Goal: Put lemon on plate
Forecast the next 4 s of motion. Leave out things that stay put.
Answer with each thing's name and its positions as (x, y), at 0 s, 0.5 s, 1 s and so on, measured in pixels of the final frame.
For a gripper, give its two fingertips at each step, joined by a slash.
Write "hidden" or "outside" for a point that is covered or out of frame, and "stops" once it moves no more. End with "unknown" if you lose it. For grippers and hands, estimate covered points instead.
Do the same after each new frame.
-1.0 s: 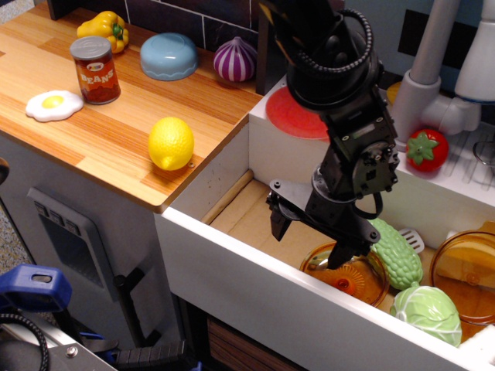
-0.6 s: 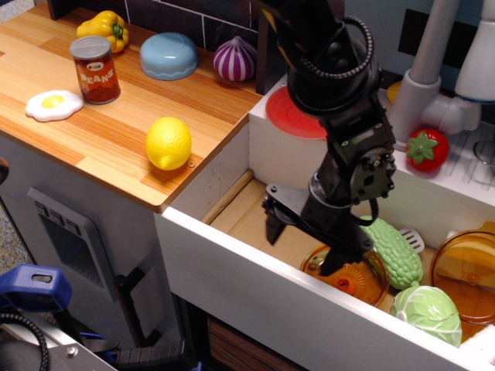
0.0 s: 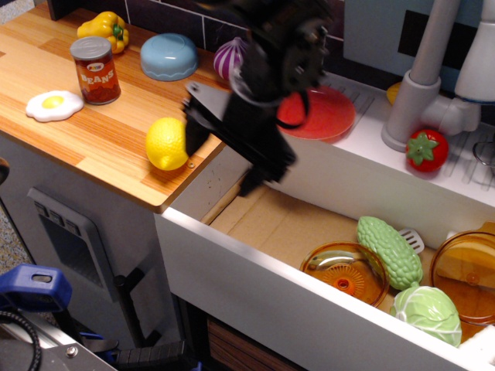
yellow lemon: (168, 144) (170, 144) (148, 141) (144, 150) (138, 150) (157, 145) (197, 135) (255, 129) (299, 105)
black robot gripper: (189, 156)/(242, 195) (149, 114)/(198, 148) (122, 109)/(171, 136) (128, 128)/(176, 153) (117, 141)/(166, 167) (135, 140)/(183, 168) (175, 128)/(220, 159) (234, 120)/(276, 153) (280, 97)/(319, 131)

